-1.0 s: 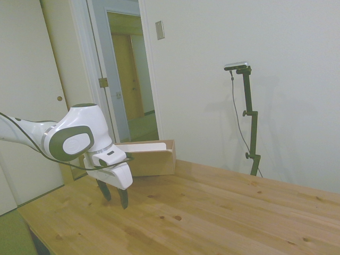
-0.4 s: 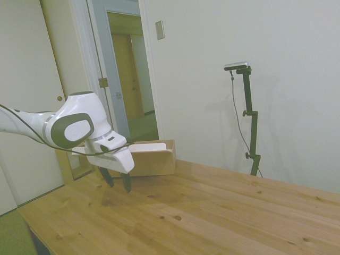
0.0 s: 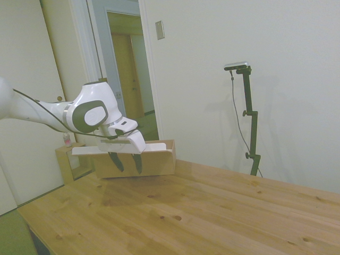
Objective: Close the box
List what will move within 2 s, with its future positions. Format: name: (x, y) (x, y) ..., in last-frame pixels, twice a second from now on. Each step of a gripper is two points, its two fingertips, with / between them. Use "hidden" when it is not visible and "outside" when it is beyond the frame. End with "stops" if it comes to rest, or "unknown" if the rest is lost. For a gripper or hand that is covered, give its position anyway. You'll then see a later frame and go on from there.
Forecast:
brown cardboard box: (132, 159) (131, 153) (131, 148) (134, 151) (135, 155)
gripper: (140, 171)/(124, 169) (152, 145)/(137, 146) (160, 124)/(145, 126) (169, 119)/(154, 123) (167, 123)/(153, 126)

